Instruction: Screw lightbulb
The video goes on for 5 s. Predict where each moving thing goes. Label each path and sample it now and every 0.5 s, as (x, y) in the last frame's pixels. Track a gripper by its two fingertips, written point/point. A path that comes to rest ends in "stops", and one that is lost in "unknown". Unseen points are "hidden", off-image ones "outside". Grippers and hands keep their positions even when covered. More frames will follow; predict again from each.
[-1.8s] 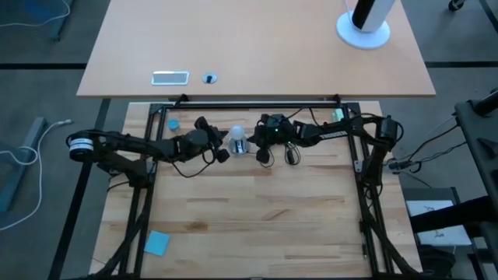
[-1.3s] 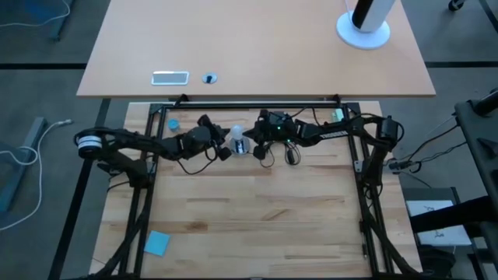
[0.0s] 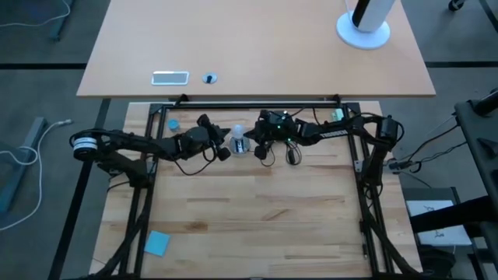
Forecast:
robot's left gripper: (230, 130)/(230, 130) (234, 138)/(234, 138) (227, 126)/(227, 126) (233, 130)/(233, 130) (233, 138)/(233, 138) (229, 142)/(229, 142) (224, 142)/(224, 142) (223, 125)/(223, 125) (229, 120)/(229, 120) (226, 123)/(226, 123) (233, 126)/(233, 126)
robot's right gripper: (243, 135)/(243, 135) (247, 133)/(247, 133) (244, 136)/(244, 136) (244, 135)/(244, 134) (246, 136)/(246, 136) (229, 109)/(230, 108) (248, 124)/(248, 124) (253, 124)/(253, 123) (250, 124)/(250, 124) (245, 131)/(245, 130) (244, 129)/(244, 129)

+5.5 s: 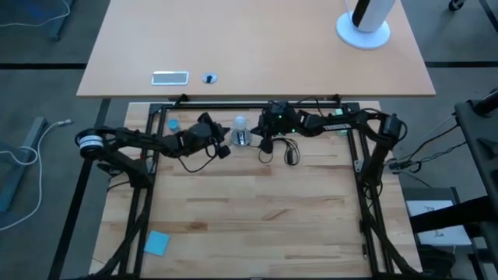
robot's left gripper: (230, 129)/(230, 129) (231, 128)/(231, 128) (232, 132)/(232, 132) (232, 126)/(232, 126) (235, 126)/(235, 126) (227, 117)/(227, 117) (233, 117)/(233, 117) (231, 120)/(231, 120) (225, 124)/(225, 124) (228, 120)/(228, 120) (234, 117)/(234, 117)
robot's right gripper: (250, 132)/(250, 132) (240, 118)/(240, 118) (241, 118)/(241, 118) (248, 113)/(248, 113) (249, 110)/(249, 110) (251, 119)/(251, 119) (252, 124)/(252, 124) (248, 112)/(248, 112) (258, 110)/(258, 109) (256, 128)/(256, 128) (251, 131)/(251, 131)

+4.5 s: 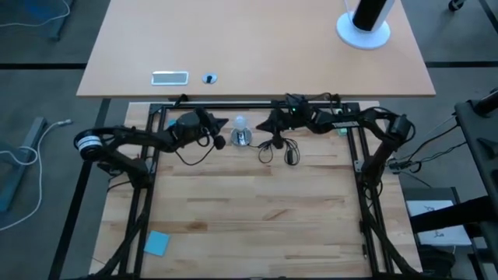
robot's left gripper: (228, 120)/(228, 120) (234, 117)/(234, 117) (235, 118)/(235, 118) (236, 122)/(236, 122) (233, 127)/(233, 127) (232, 116)/(232, 116) (238, 117)/(238, 117) (234, 123)/(234, 123) stops
robot's right gripper: (256, 128)/(256, 128) (251, 131)/(251, 131) (245, 131)/(245, 130) (246, 128)/(246, 127) (250, 125)/(250, 125) (246, 129)/(246, 128) (248, 123)/(248, 123) (254, 127)/(254, 127) (257, 123)/(257, 123) (253, 125)/(255, 117) (249, 126)/(253, 115)

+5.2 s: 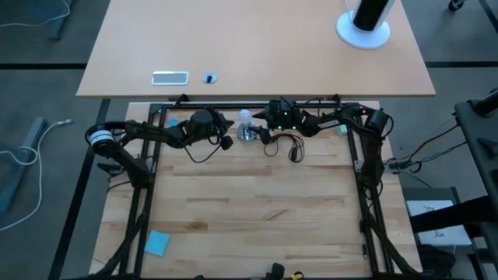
white light bulb: (245, 117) (245, 117) (245, 115) (248, 113) (266, 115) hidden hidden hidden hidden (290, 125) (288, 127)
robot's left gripper: (233, 122)/(233, 122) (233, 123)/(233, 123) (233, 123)/(233, 123) (232, 122)/(232, 122) (226, 110)/(226, 110) (208, 112)/(208, 112) (207, 115)/(207, 115) (208, 115)/(208, 115) (190, 110)/(190, 110) (179, 113)/(181, 114) (169, 114)/(180, 120)
robot's right gripper: (248, 128)/(251, 117) (240, 127)/(244, 116) (241, 123)/(243, 117) (241, 118)/(243, 112) (264, 123)/(267, 118) (284, 131)/(287, 126) (288, 136)/(291, 130) (287, 136)/(291, 129) (287, 127)/(293, 118) stops

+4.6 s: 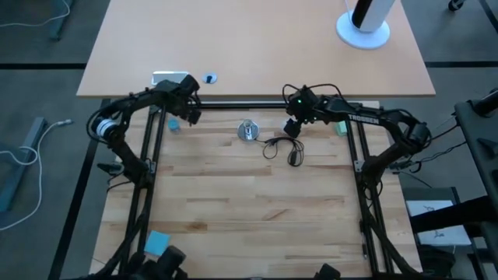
small blue-topped container: (174, 125) (174, 125) (174, 126) (179, 127) (184, 129) (188, 131) (188, 131) (188, 131) (191, 133) (198, 140) (205, 145)
robot's left gripper: (177, 114)/(181, 116) (168, 115)/(180, 122) (167, 120)/(179, 125) (171, 125)/(181, 130) (184, 128)/(192, 132) (182, 119)/(192, 125) (183, 124)/(194, 129) (184, 125)/(193, 130) (186, 128)/(195, 132) (195, 135)/(203, 141) (200, 139)/(208, 146)
robot's right gripper: (287, 123)/(293, 114) (286, 125)/(292, 116) (285, 127)/(291, 118) (285, 127)/(291, 118) (285, 127)/(291, 118) (285, 127)/(291, 118) (285, 127)/(291, 118) (285, 127)/(290, 118) (286, 126)/(292, 117) (308, 124)/(316, 117) (328, 124)/(338, 117)

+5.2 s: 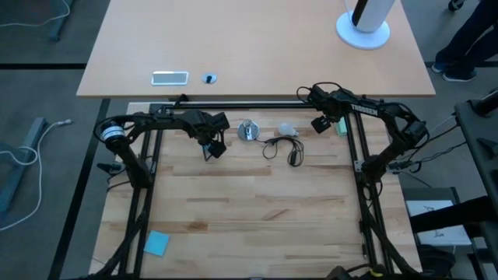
robot's left gripper: (204, 140)/(212, 147) (208, 134)/(218, 144) (208, 128)/(218, 137) (208, 123)/(216, 132) (209, 127)/(210, 129) (211, 132)/(212, 132) (202, 136)/(202, 136) (200, 140)/(200, 140) (202, 145)/(202, 145) stops
robot's right gripper: (328, 123)/(338, 116) (326, 122)/(336, 115) (296, 115)/(305, 108) (278, 134)/(282, 126) (269, 133)/(270, 129) (261, 140)/(261, 140) (284, 138)/(284, 138) (312, 144)/(312, 144) (329, 153)/(329, 153) (338, 154)/(338, 154) (336, 154)/(336, 154)

